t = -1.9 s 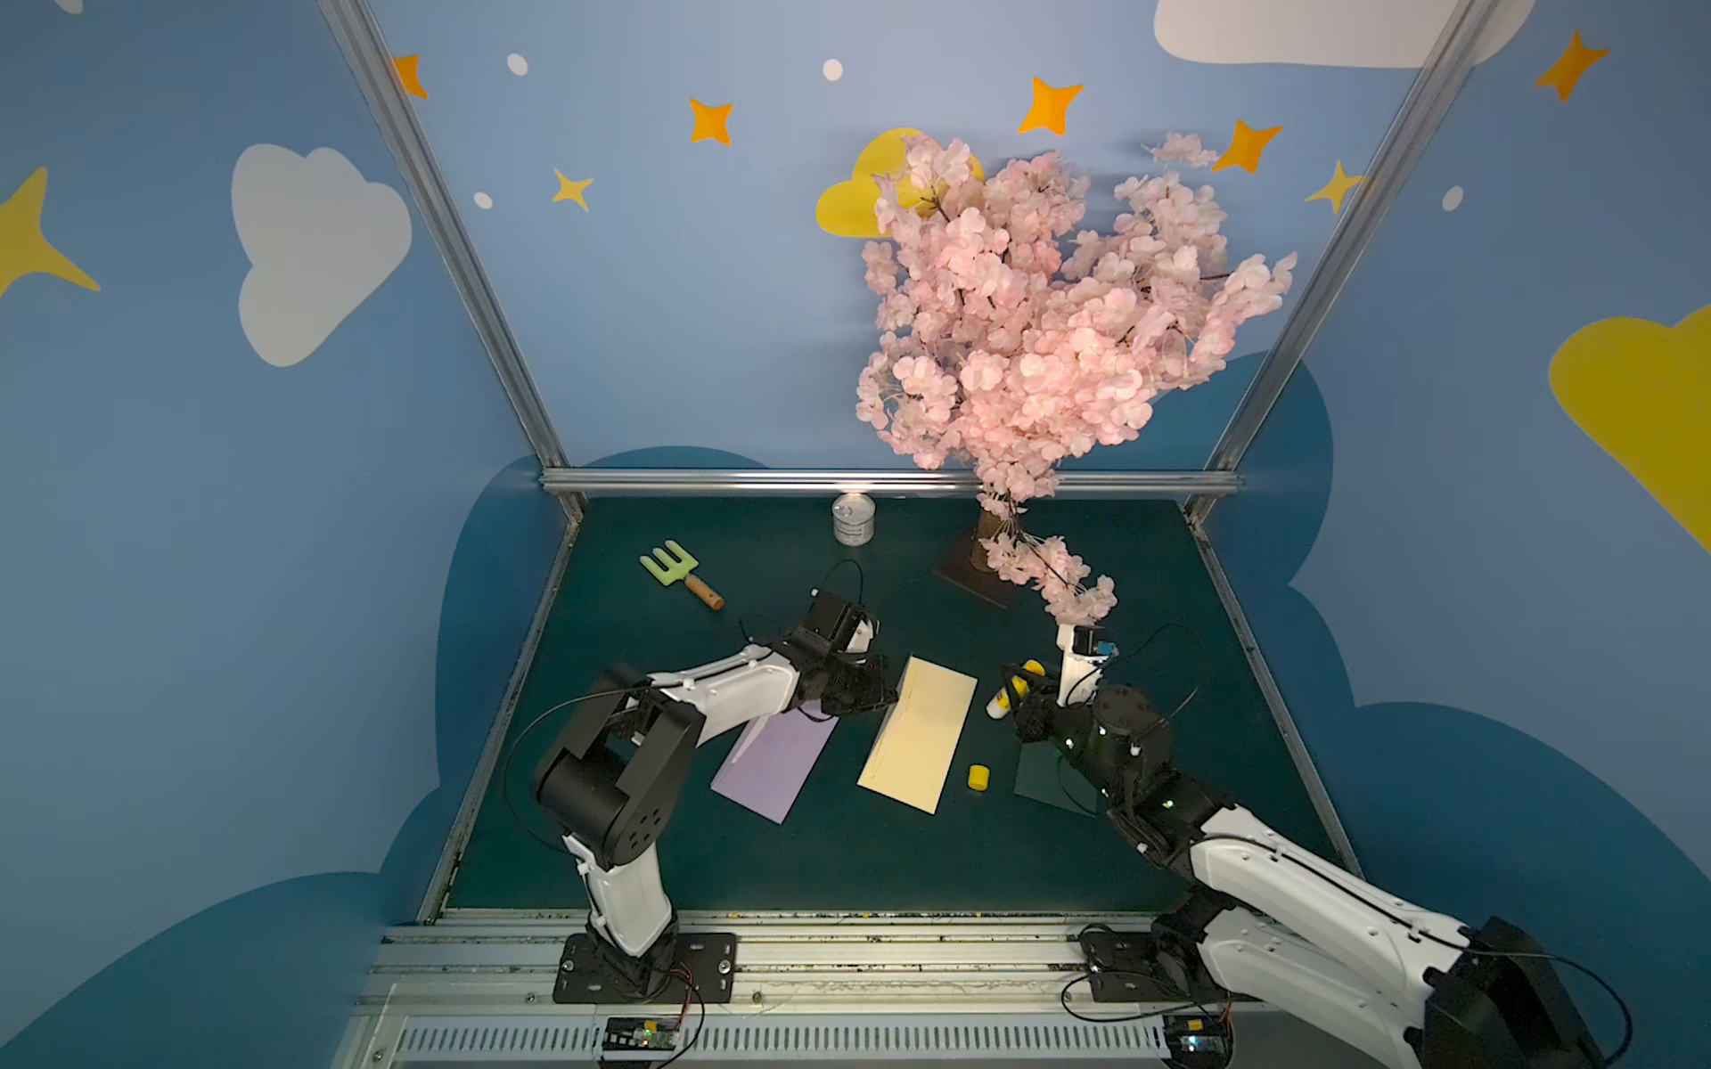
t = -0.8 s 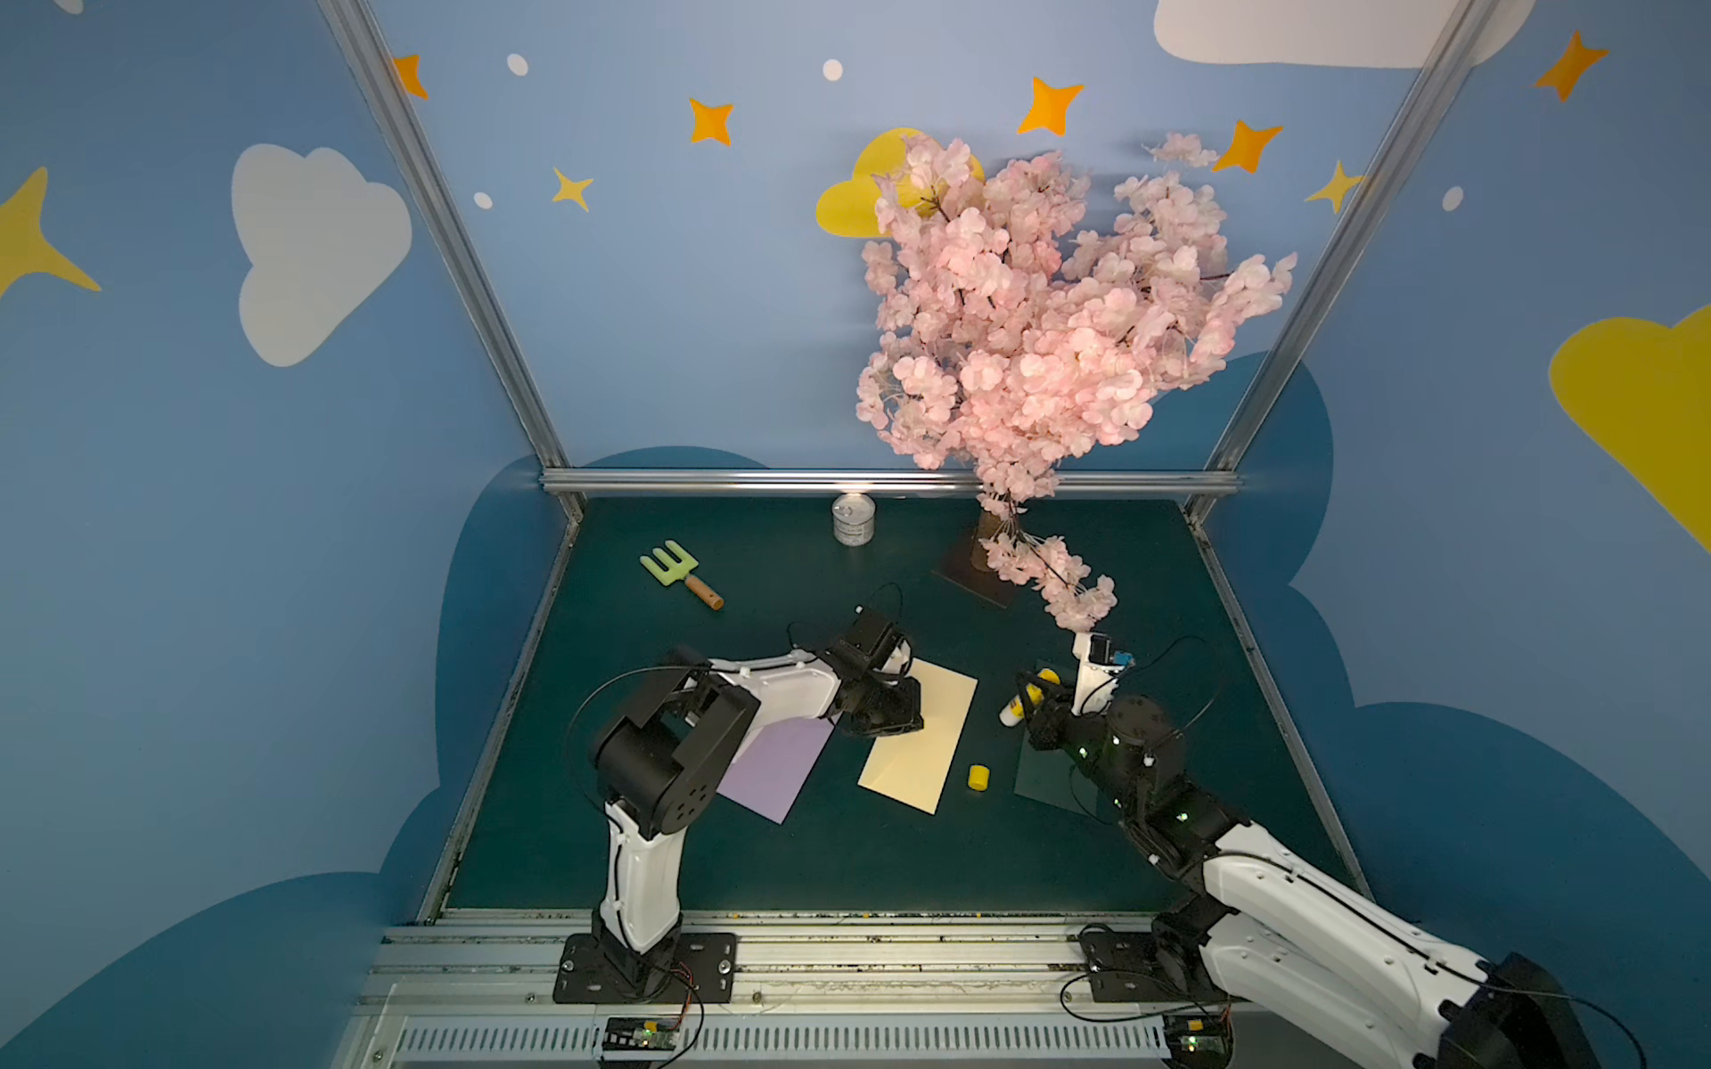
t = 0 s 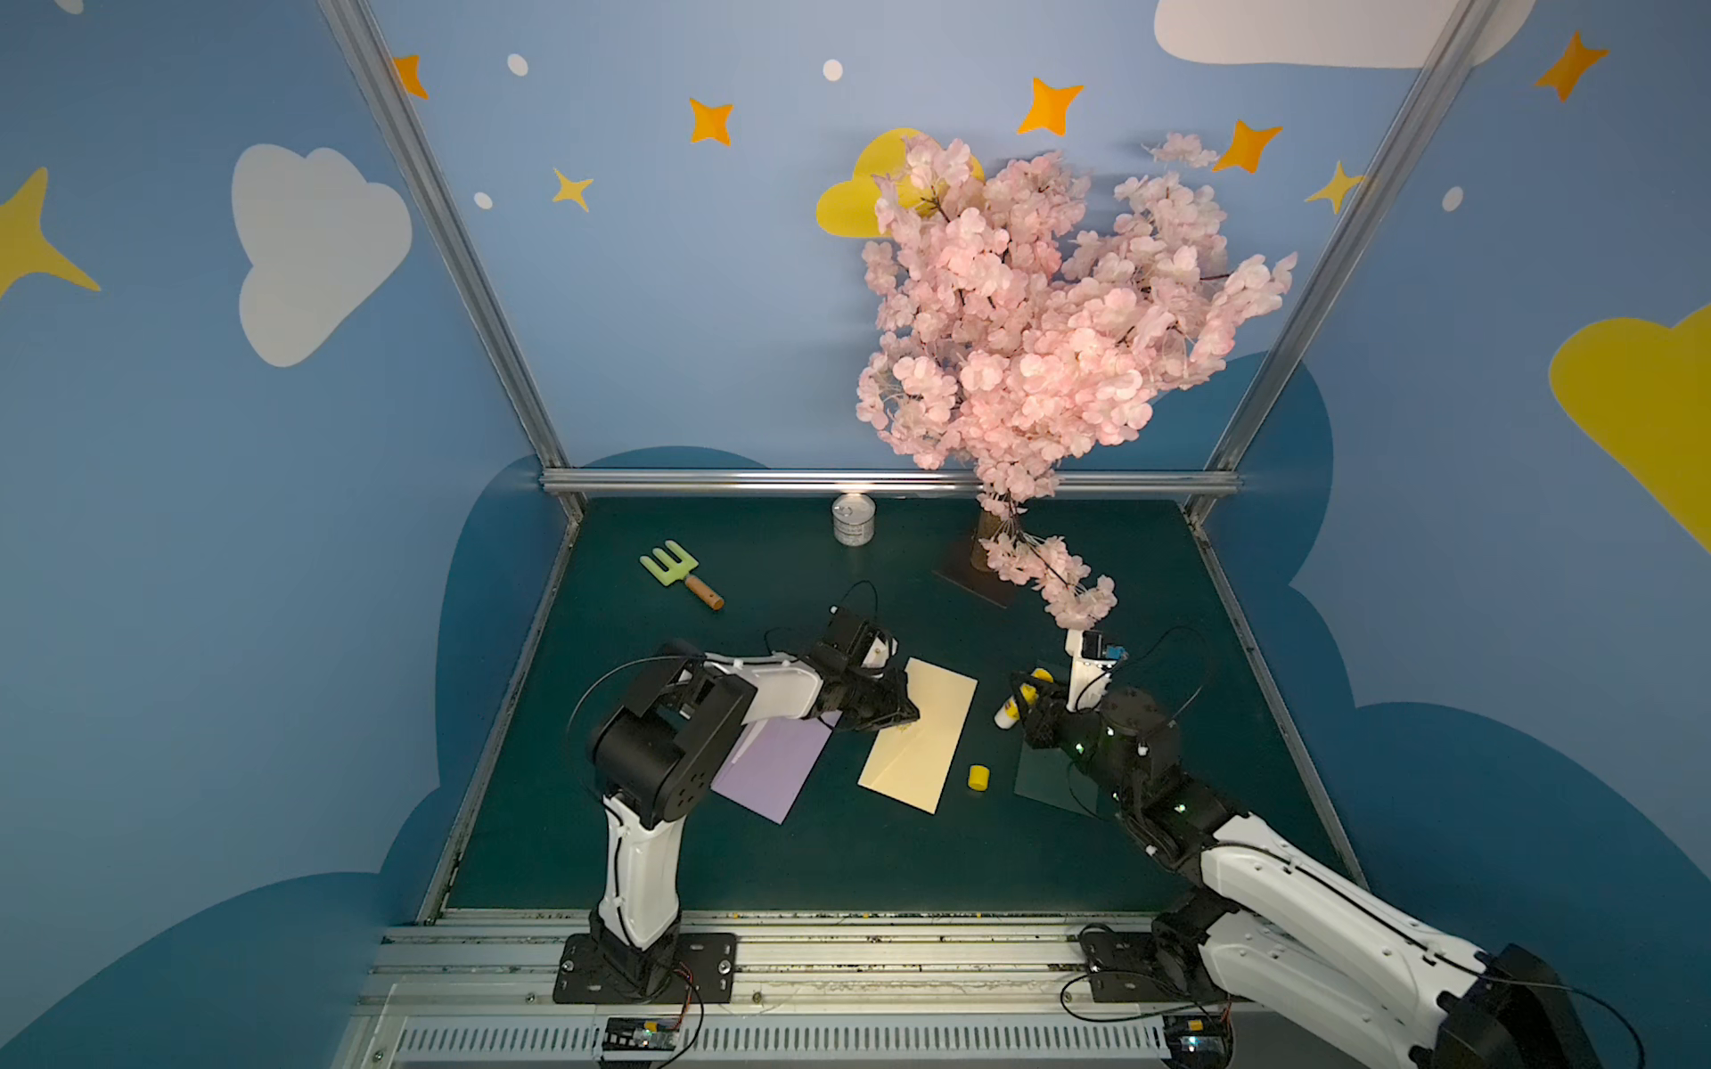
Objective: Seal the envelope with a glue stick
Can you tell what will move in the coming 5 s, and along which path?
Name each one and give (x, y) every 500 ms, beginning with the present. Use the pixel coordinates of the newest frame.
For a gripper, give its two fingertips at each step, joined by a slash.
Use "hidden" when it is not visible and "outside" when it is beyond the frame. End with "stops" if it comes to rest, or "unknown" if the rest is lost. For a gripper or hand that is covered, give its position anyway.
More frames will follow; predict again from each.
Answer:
yellow glue stick: (1024, 698) (1024, 698) (1024, 698) (1024, 698) (1024, 698) (1024, 698) (1024, 698) (1024, 698) (1025, 698) (1023, 696) (982, 697)
left gripper: (917, 719)/(920, 711) (919, 711)/(921, 703) (910, 722)/(913, 714) (906, 740)/(909, 732) (915, 730)/(918, 722) (905, 734)/(908, 726) (909, 734)/(911, 726) (915, 731)/(917, 723) (913, 718)/(916, 710) (896, 702)/(899, 694) (844, 712)/(846, 703)
right gripper: (1016, 681)/(1035, 703) (1016, 681)/(1035, 703) (1016, 681)/(1035, 703) (1016, 681)/(1035, 703) (1016, 681)/(1035, 703) (1016, 681)/(1035, 703) (1016, 681)/(1035, 703) (1016, 681)/(1035, 703) (1016, 681)/(1036, 703) (1012, 680)/(1034, 702) (965, 684)/(994, 699)

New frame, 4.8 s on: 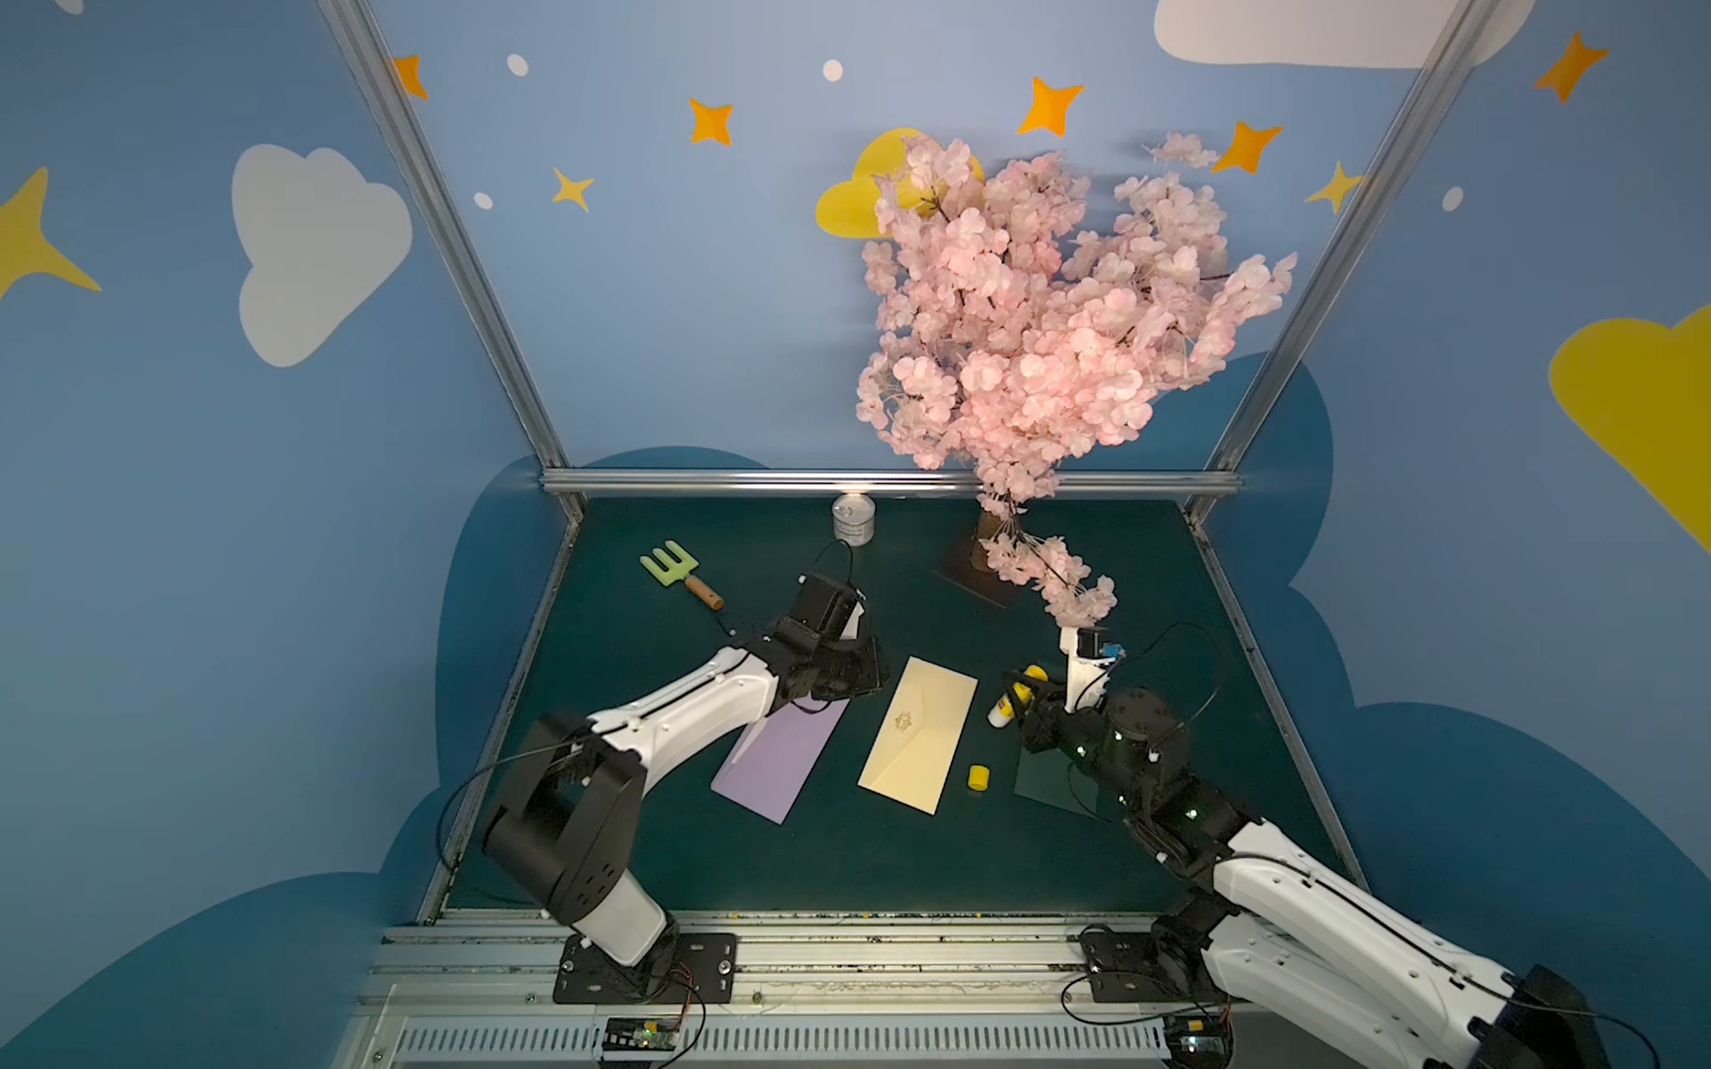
yellow glue stick: (1019, 695) (928, 700) (877, 692) (861, 708) (829, 716) (791, 722) (786, 732) stops
left gripper: (877, 684)/(880, 676) (794, 754)/(797, 743) (762, 756)/(765, 746) (757, 752)/(760, 741) (760, 765)/(763, 756) (765, 783)/(767, 775) stops
right gripper: (1005, 679)/(1029, 700) (904, 692)/(941, 698) (858, 679)/(890, 692) (845, 692)/(877, 703) (810, 703)/(843, 709) (770, 714)/(805, 714) (767, 730)/(802, 724) (765, 746)/(797, 738) (765, 719)/(797, 717) stops

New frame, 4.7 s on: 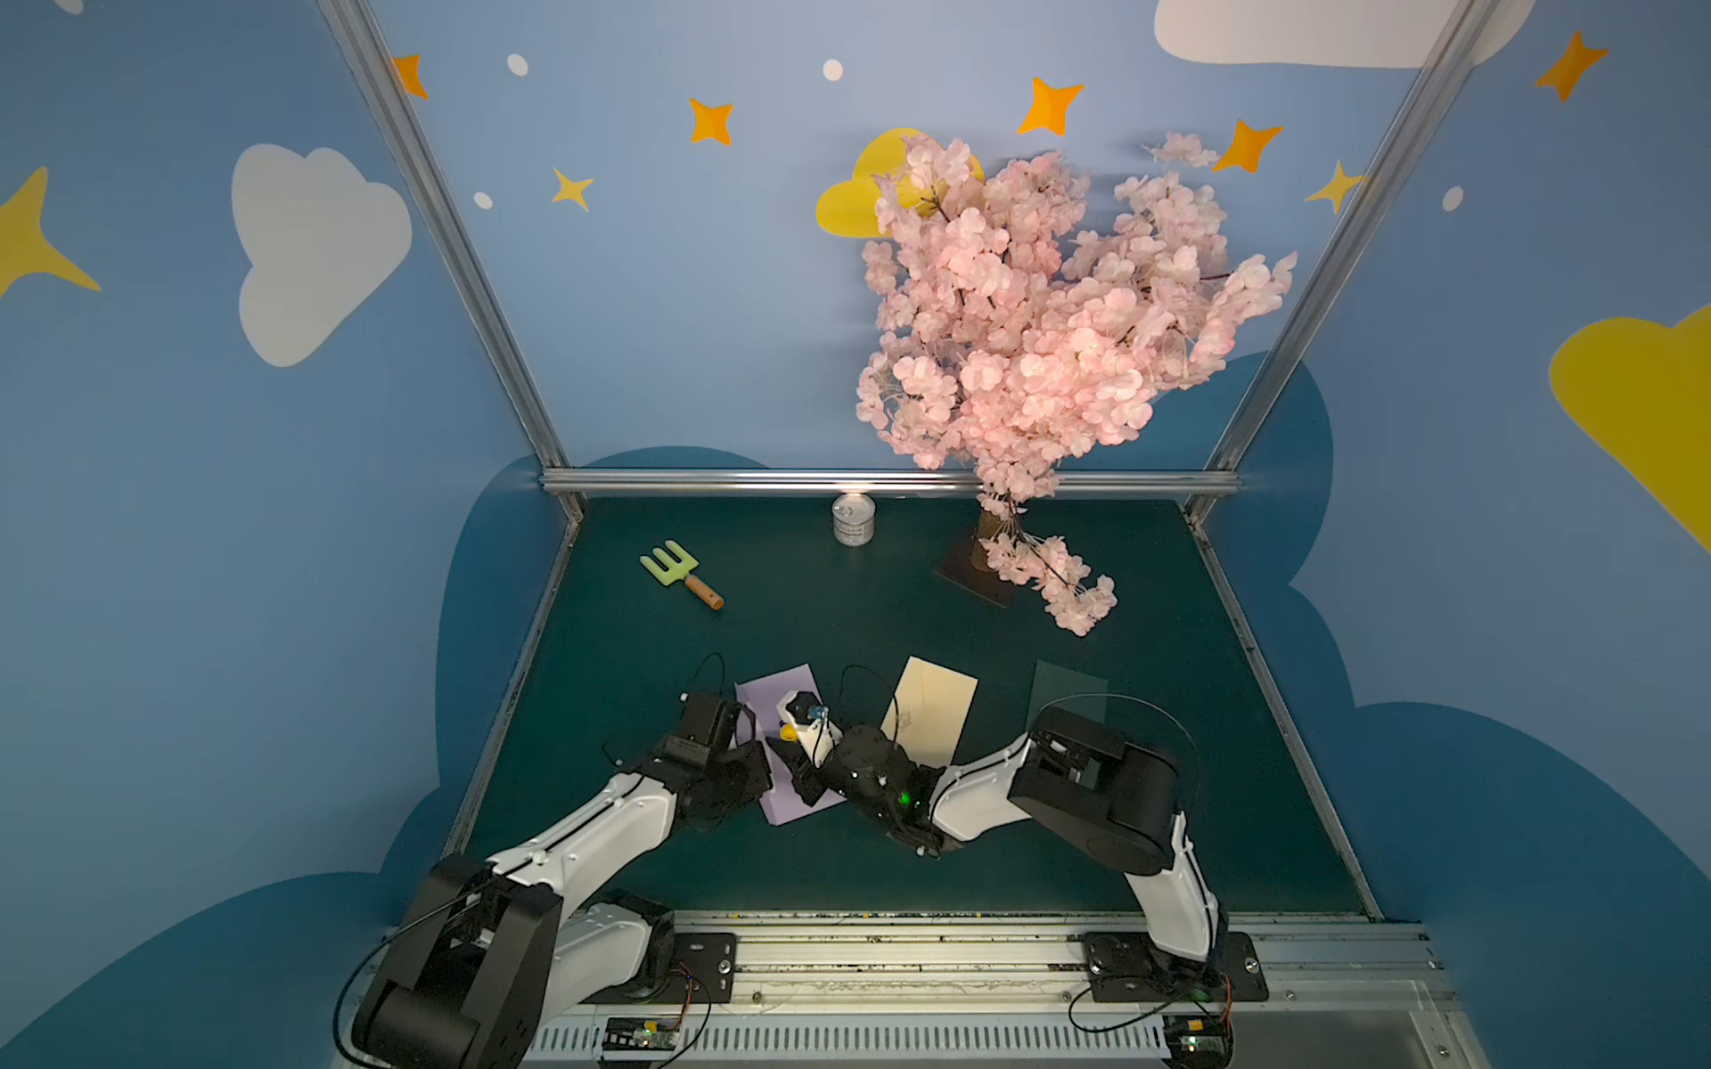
yellow glue stick: (783, 743) (787, 728) (789, 731) (783, 718) (783, 717) (819, 710) (873, 671) (905, 678) (932, 685) (942, 689) (945, 691)
left gripper: (767, 788)/(770, 780) (767, 788)/(770, 780) (767, 788)/(770, 780) (769, 788)/(772, 780) (771, 786)/(774, 778) (774, 773)/(776, 765) (772, 753)/(775, 745) (763, 739)/(766, 731) (760, 726)/(763, 718) (779, 722)/(782, 714) (782, 722)/(785, 714)
right gripper: (765, 740)/(799, 735) (771, 720)/(803, 720) (775, 726)/(805, 723) (768, 711)/(799, 710) (768, 710)/(799, 709) (805, 704)/(834, 705) (857, 655)/(887, 671) (889, 661)/(918, 677) (916, 666)/(946, 683) (926, 670)/(955, 688) (929, 672)/(959, 691)

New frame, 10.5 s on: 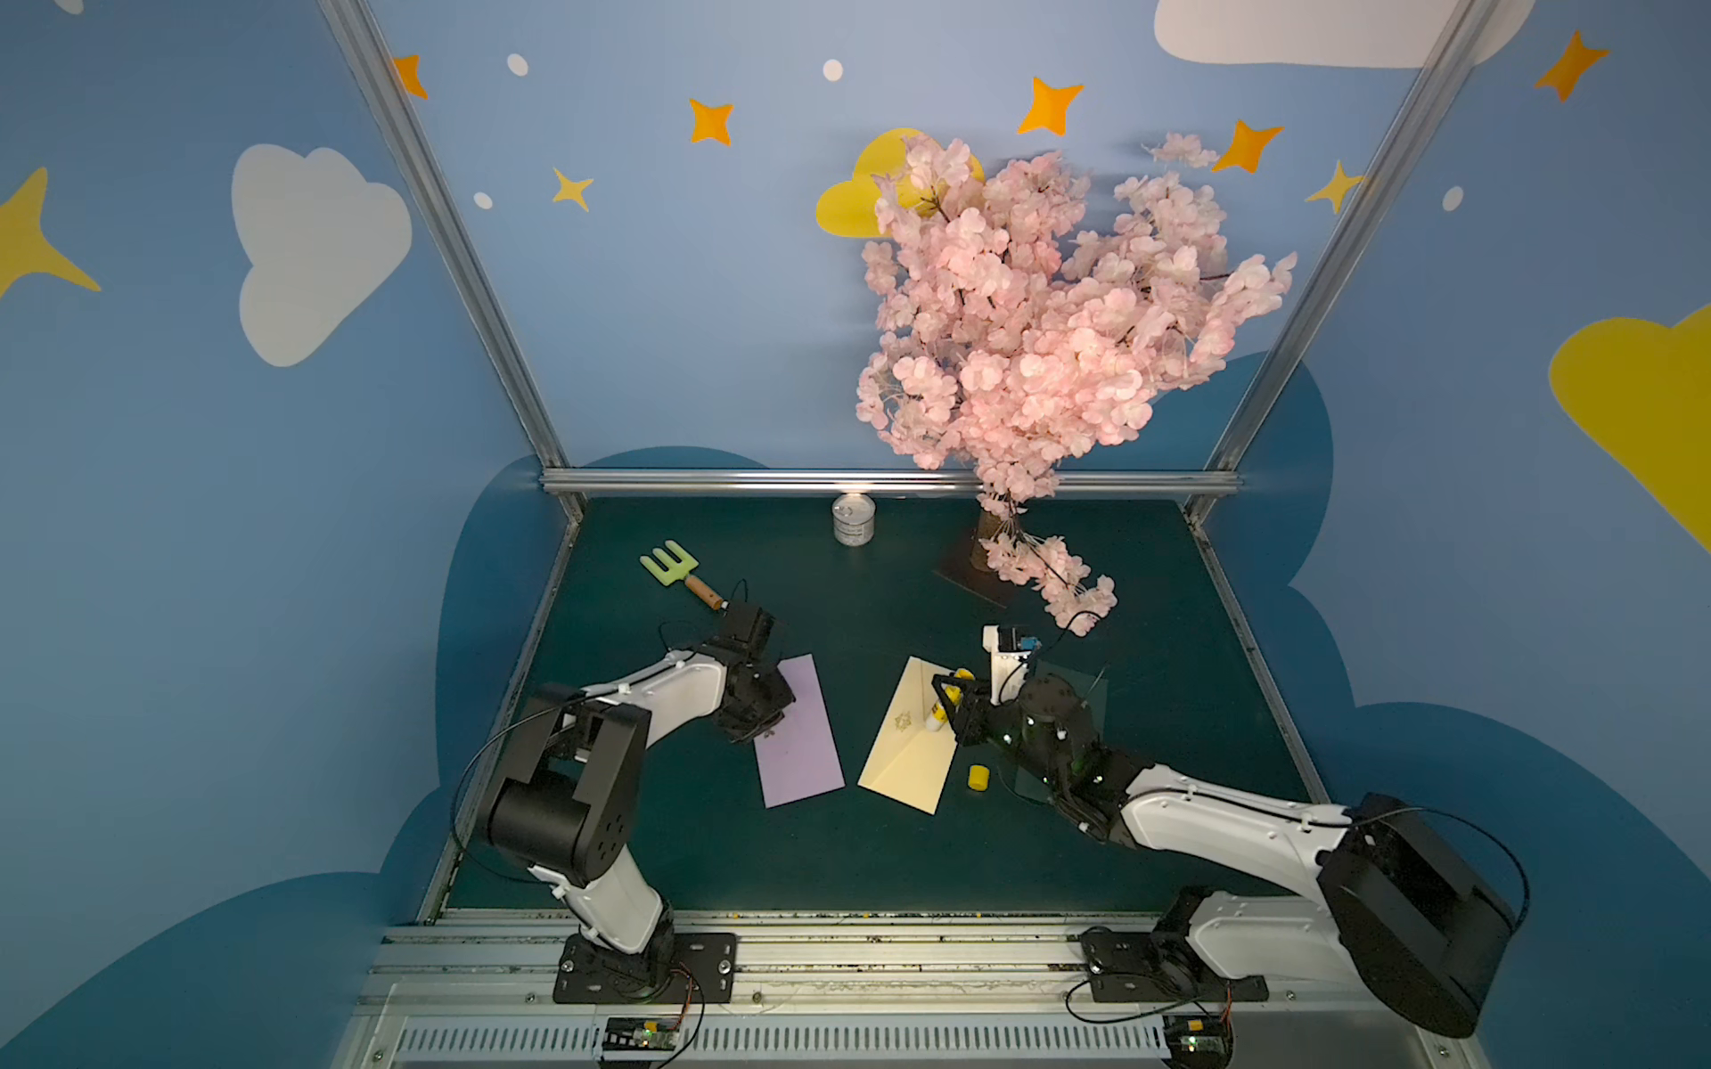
left gripper: (786, 716)/(794, 700) (793, 718)/(800, 705) (799, 721)/(805, 709) (793, 725)/(800, 713) (779, 731)/(788, 717) (767, 728)/(780, 711) (758, 712)/(778, 691) (761, 731)/(773, 717) (766, 749)/(772, 738) stops

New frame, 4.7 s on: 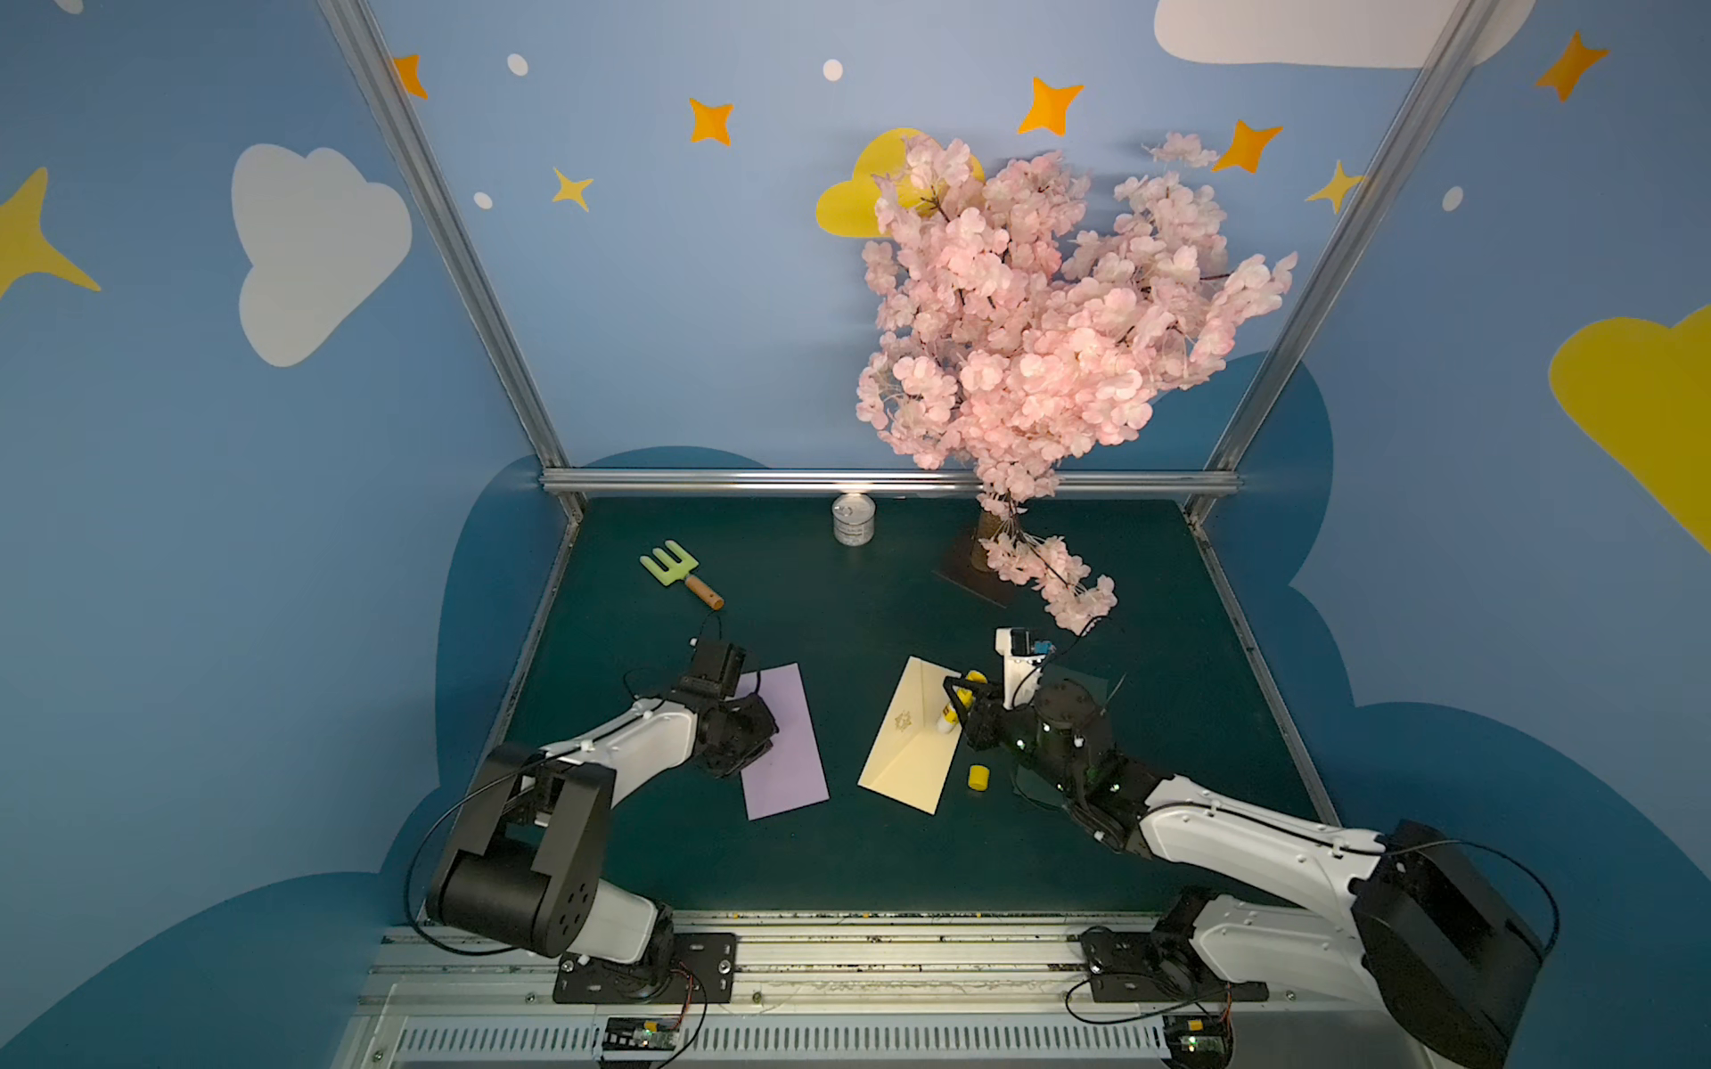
yellow glue stick: (962, 700) (962, 700) (962, 700) (965, 699) (968, 698) (968, 700) (976, 700) (992, 708) (987, 729) stops
left gripper: (770, 748)/(778, 730) (759, 746)/(770, 727) (757, 735)/(770, 714) (760, 733)/(771, 712) (763, 728)/(773, 708) (766, 706)/(777, 693) (787, 655)/(796, 640) (890, 692)/(892, 682) (968, 733)/(974, 715) (999, 747)/(998, 722) (997, 740)/(1000, 722)
right gripper: (946, 681)/(976, 700) (946, 681)/(976, 700) (946, 681)/(976, 700) (949, 680)/(979, 699) (952, 679)/(981, 698) (952, 681)/(981, 700) (960, 681)/(989, 700) (984, 689)/(1008, 704) (982, 710)/(1000, 724) stops

